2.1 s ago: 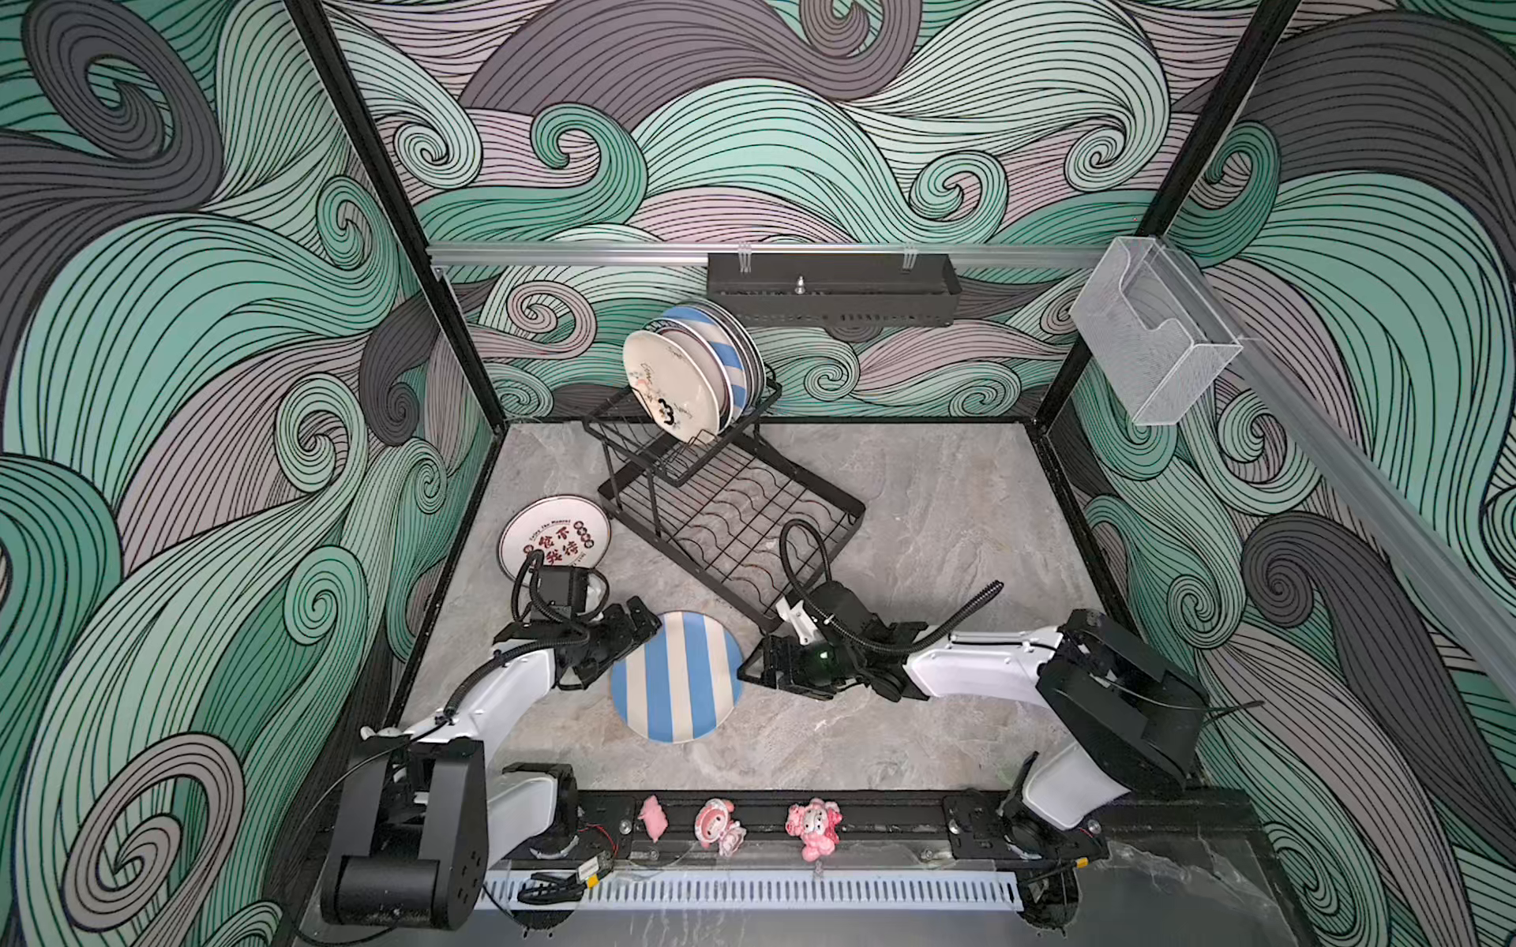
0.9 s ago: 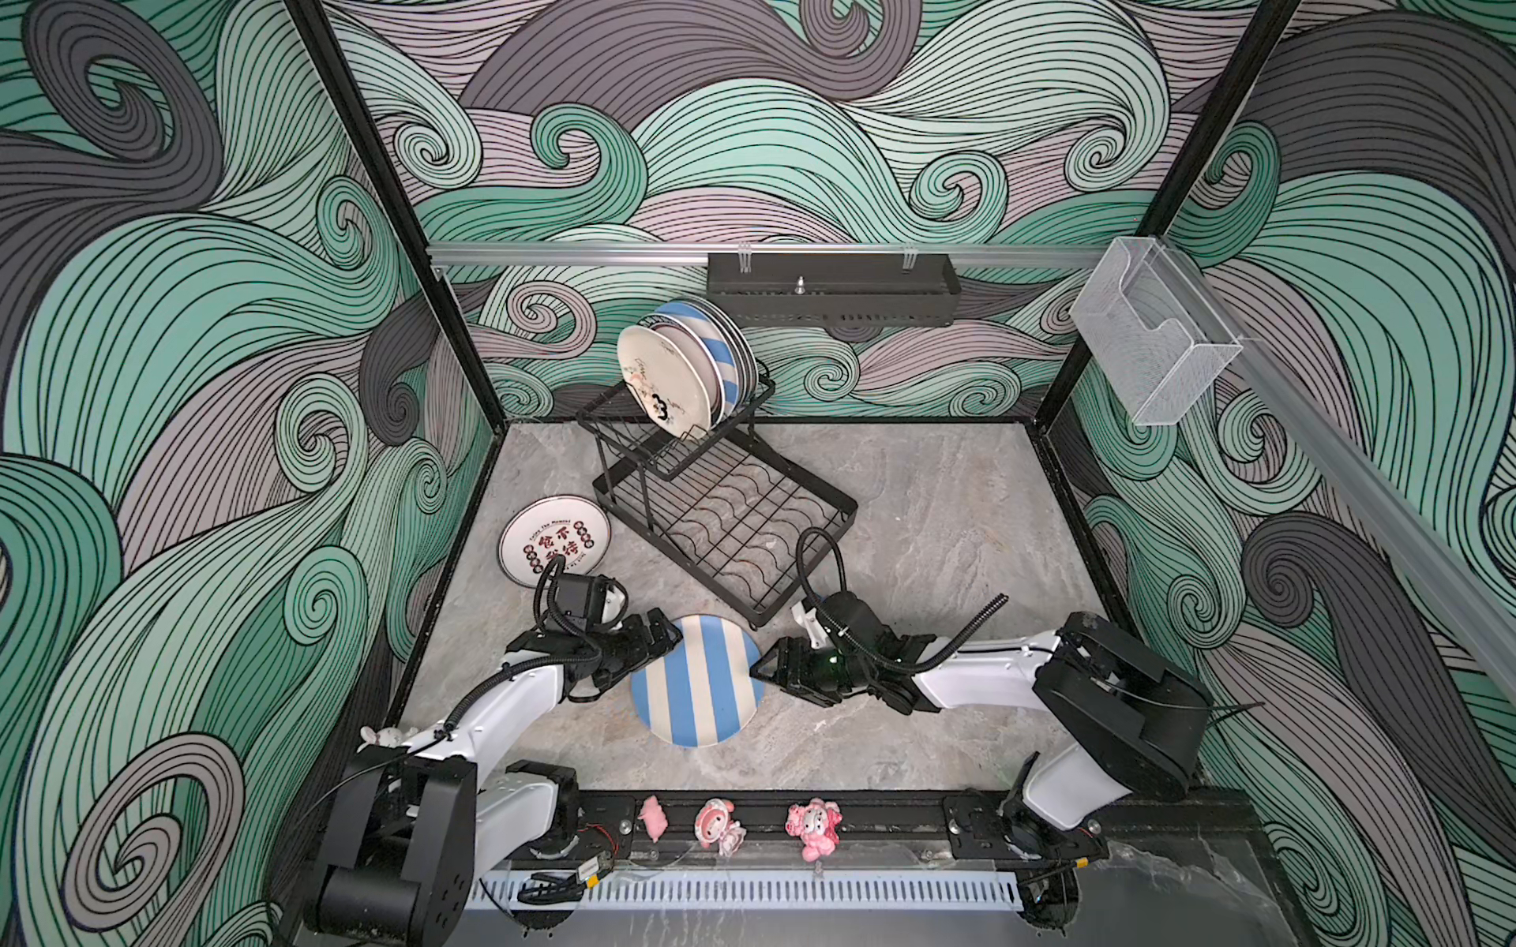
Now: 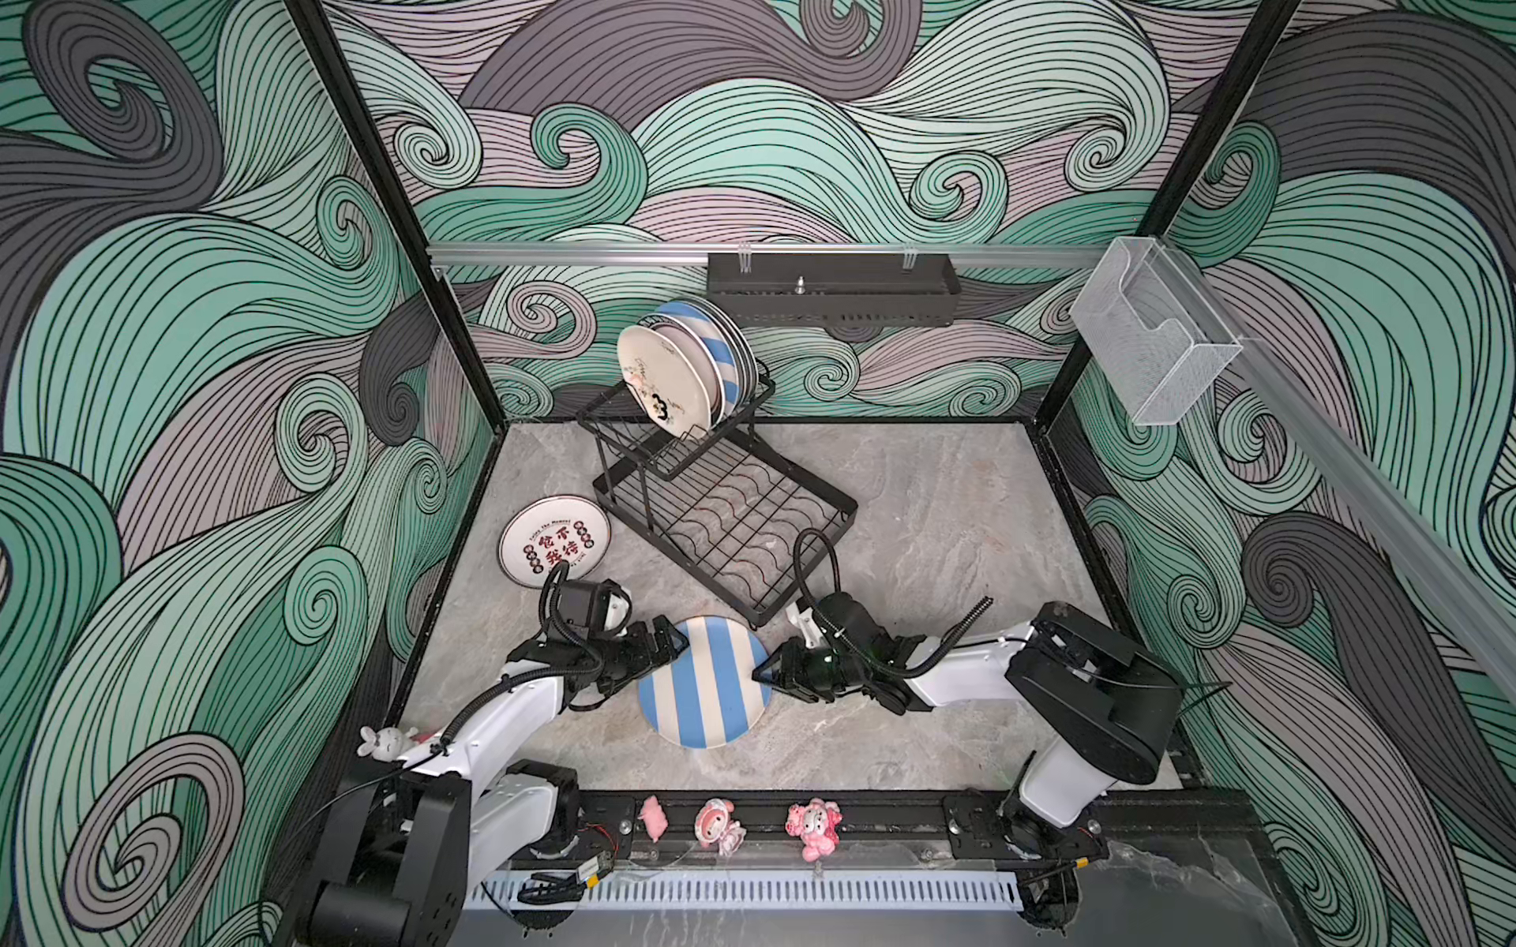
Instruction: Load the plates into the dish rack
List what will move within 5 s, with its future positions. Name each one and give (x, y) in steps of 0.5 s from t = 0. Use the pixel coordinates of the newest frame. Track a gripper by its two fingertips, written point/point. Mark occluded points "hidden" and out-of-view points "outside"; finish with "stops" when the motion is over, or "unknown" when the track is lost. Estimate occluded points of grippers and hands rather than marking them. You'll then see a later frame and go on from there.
blue and white striped plate: (704, 682) (701, 679) (706, 677) (732, 618) (739, 483) (697, 395) (671, 362) (666, 354) (668, 363) (667, 372) (660, 383)
left gripper: (689, 644)/(670, 620) (687, 646)/(668, 623) (680, 649)/(661, 625) (661, 580)/(647, 556) (632, 582)/(618, 559) stops
right gripper: (751, 672)/(760, 682) (746, 672)/(756, 682) (751, 668)/(758, 677) (777, 611)/(784, 620) (784, 483)/(791, 492) (742, 399)/(749, 409) (713, 365)/(721, 374) (705, 358)/(714, 366) (704, 365)/(713, 372) (703, 375)/(713, 380) (696, 386)/(705, 390)

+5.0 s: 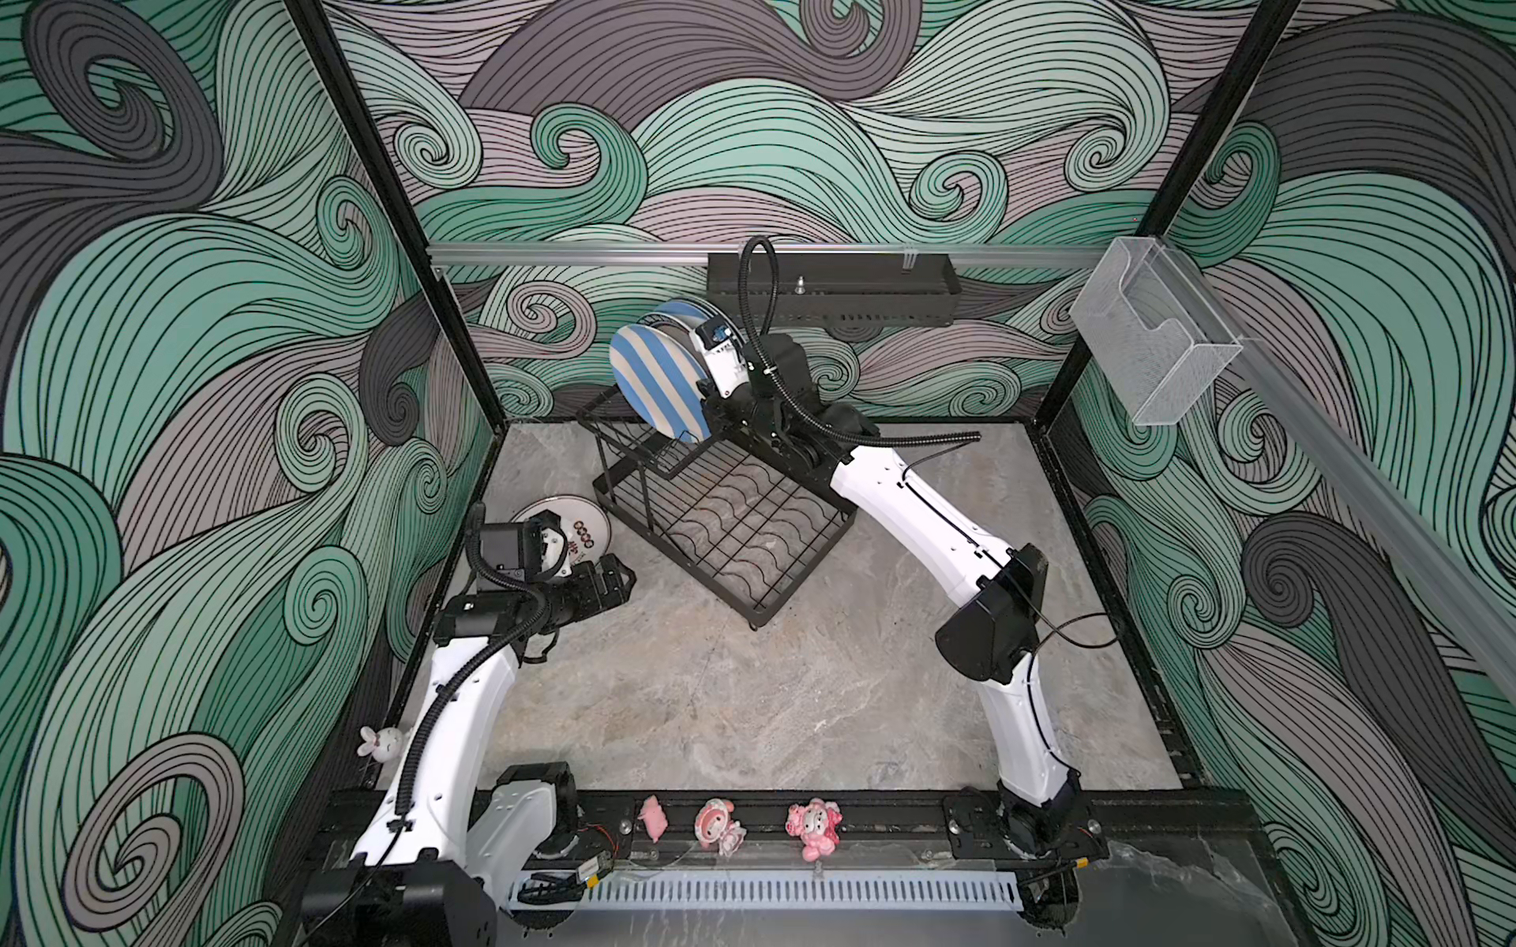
white plate with red characters: (554, 540) (554, 540) (554, 540) (554, 540) (554, 540) (554, 540) (554, 540) (554, 540) (554, 542) (564, 561) (604, 613)
left gripper: (635, 582)/(621, 559) (635, 582)/(621, 559) (635, 582)/(620, 559) (629, 576)/(615, 551) (614, 542)/(602, 514) (606, 530)/(592, 504) (609, 521)/(592, 497) (611, 521)/(595, 497) (614, 530)/(597, 507) (628, 552)/(611, 528) (680, 608)/(663, 582)
right gripper: (696, 386)/(706, 391) (692, 384)/(702, 388) (694, 386)/(705, 386) (718, 421)/(734, 410) (824, 514)/(838, 533) (853, 604)/(881, 651) (850, 613)/(881, 661) stops

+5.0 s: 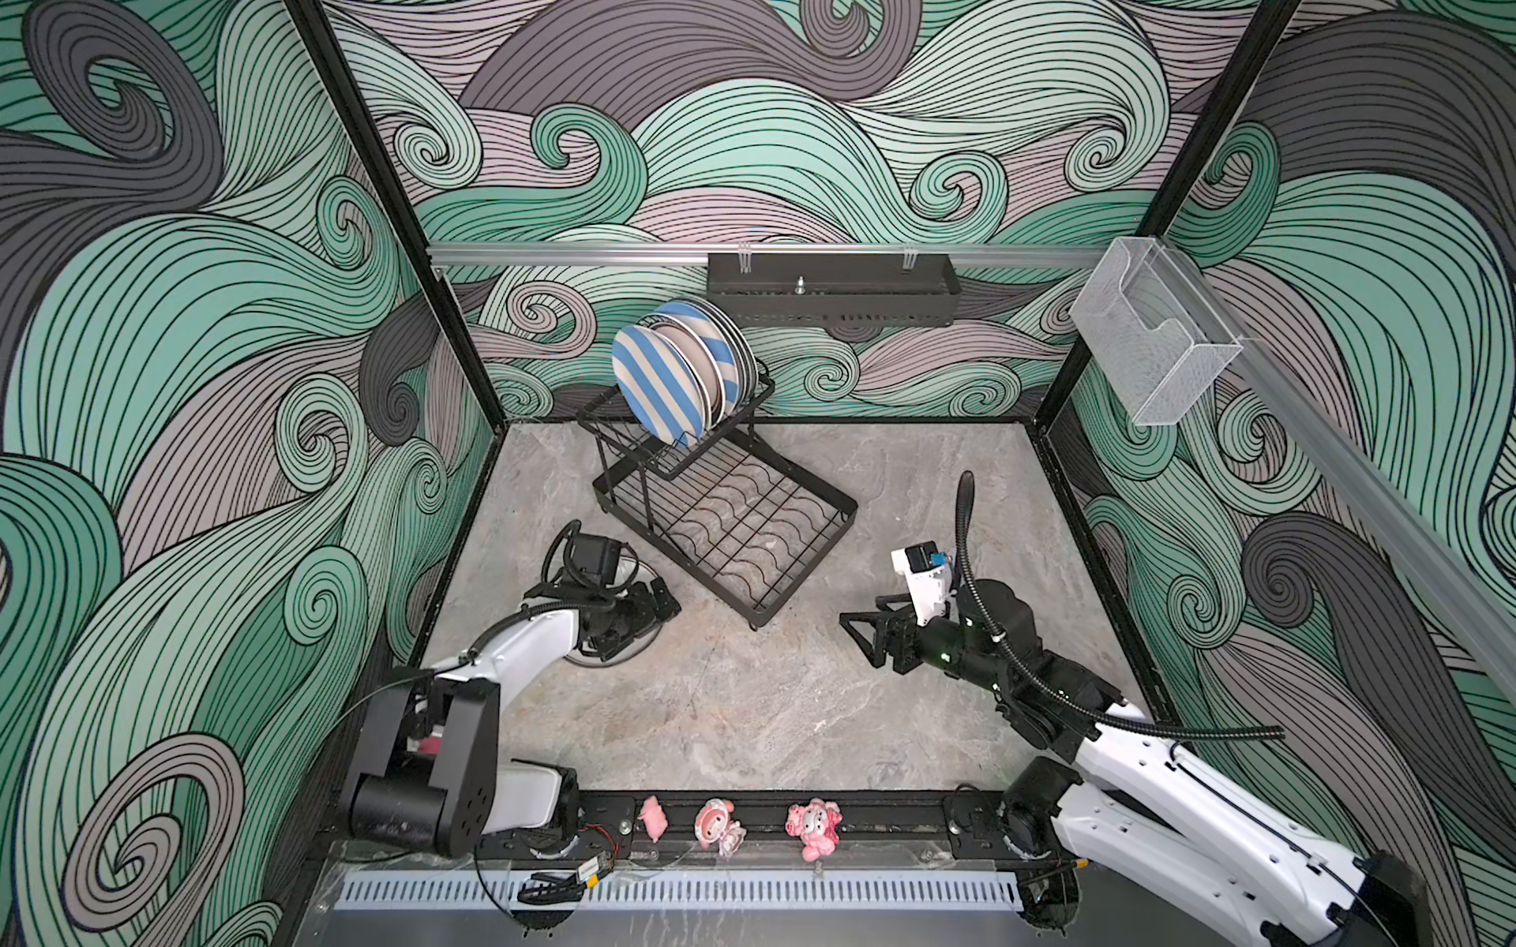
white plate with red characters: (604, 613) (633, 647) (651, 665) (651, 665) (651, 663) (651, 663) (651, 664) (651, 665) (649, 668) (644, 665) (670, 630)
left gripper: (680, 608)/(663, 582) (717, 651)/(702, 621) (724, 659)/(712, 627) (677, 621)/(664, 590) (640, 618)/(623, 590) (643, 621)/(625, 591) (644, 627)/(625, 597) (642, 635)/(623, 606) (640, 644)/(623, 616) (642, 639)/(623, 611) (635, 595)/(616, 567)
right gripper: (838, 616)/(874, 663) (825, 626)/(862, 668) (805, 642)/(843, 677) (762, 663)/(800, 692) (696, 672)/(727, 694) (685, 661)/(709, 695) (682, 658)/(703, 691) (686, 662)/(705, 684) (689, 663)/(704, 675) (680, 646)/(689, 658) (714, 613)/(723, 623)

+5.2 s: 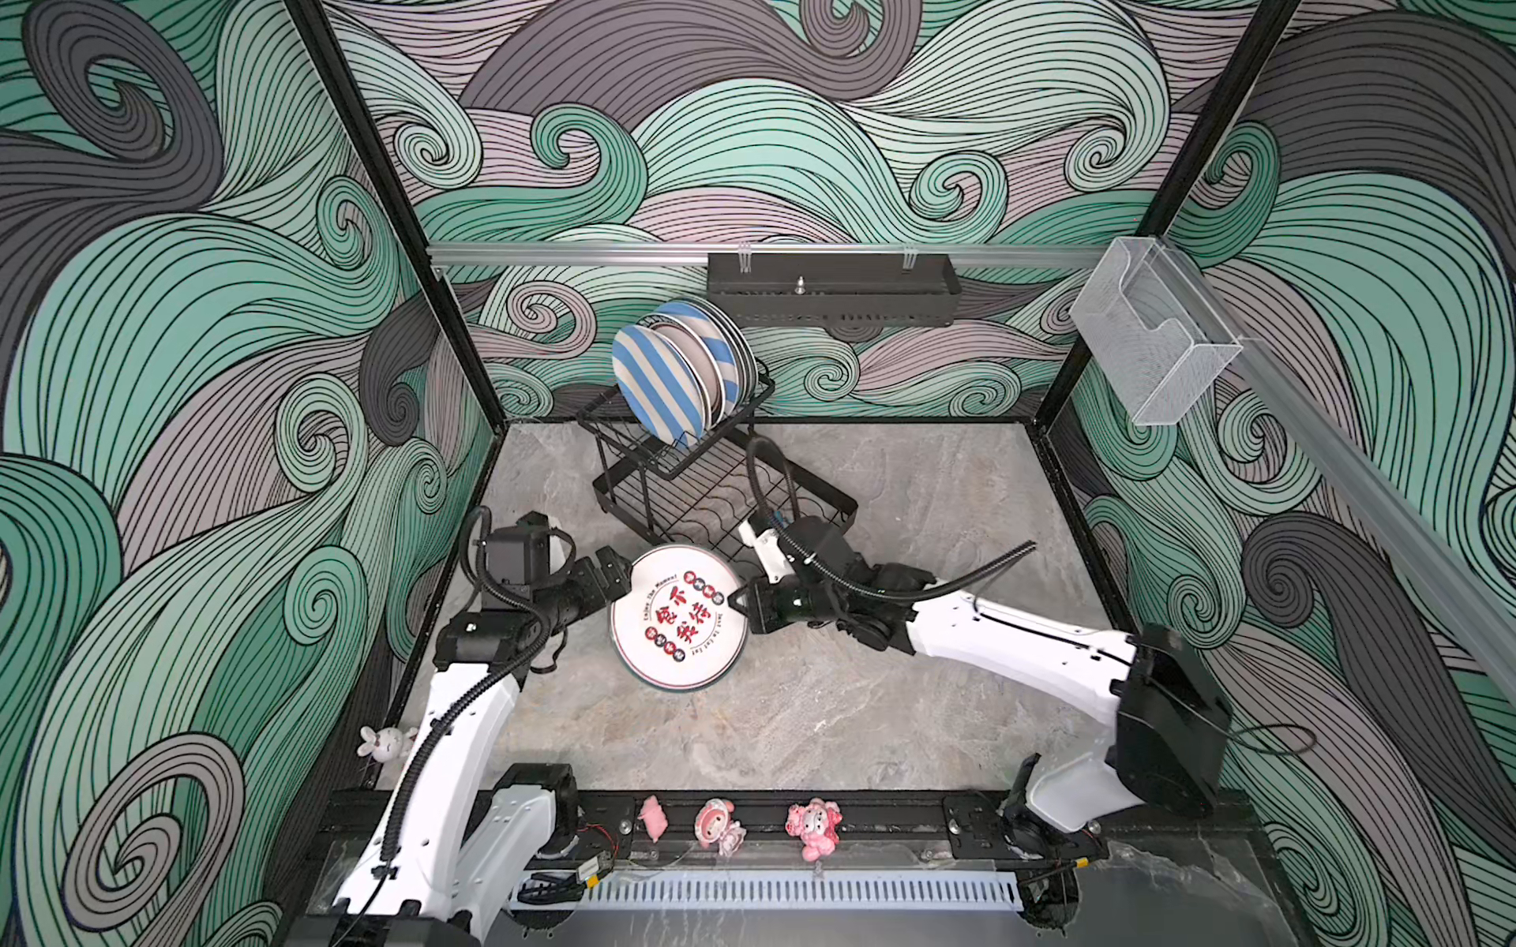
white plate with red characters: (680, 616) (683, 530) (687, 445) (686, 378) (672, 384) (662, 384) (647, 387) (637, 391) stops
right gripper: (727, 599)/(737, 608) (724, 531)/(733, 539) (720, 464)/(730, 470) (714, 411)/(723, 415) (698, 415)/(707, 419) (686, 418)/(695, 420) (670, 420)/(680, 421) (659, 420)/(668, 420) (652, 425)/(662, 425) (656, 422)/(666, 421) (661, 419)/(677, 411)

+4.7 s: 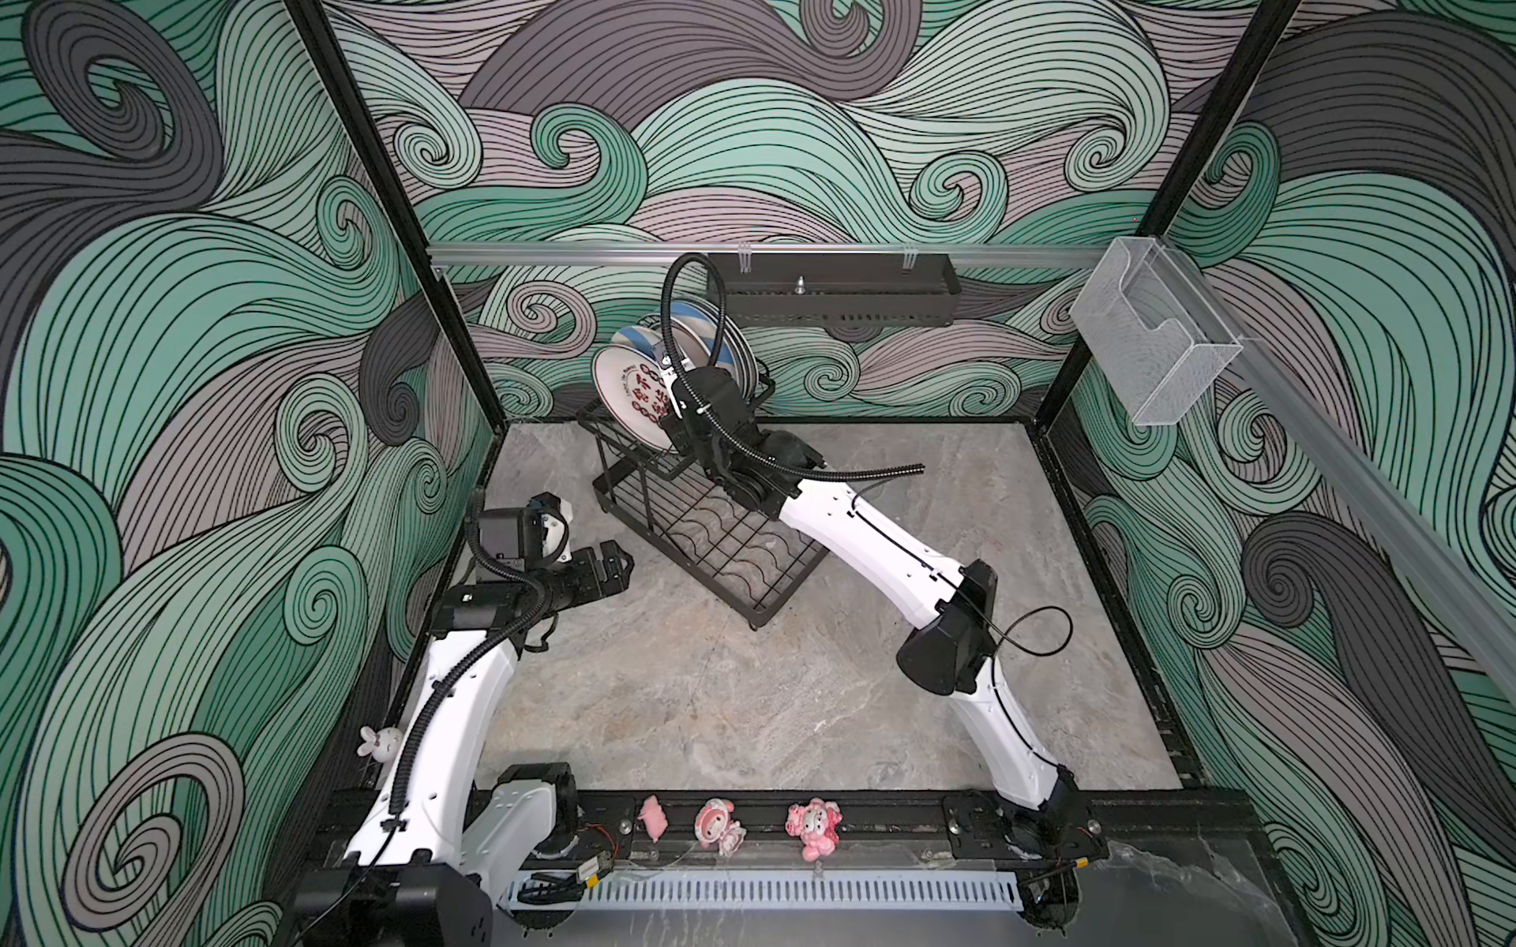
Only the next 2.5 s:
left gripper: (632, 571)/(618, 545) (631, 571)/(616, 545) (615, 574)/(601, 545) (597, 578)/(584, 545) (610, 581)/(601, 548) (618, 582)/(611, 549)
right gripper: (661, 419)/(673, 414) (661, 419)/(679, 409) (768, 462)/(781, 470) (915, 522)/(915, 557) (931, 537)/(928, 573) (940, 547)/(936, 582)

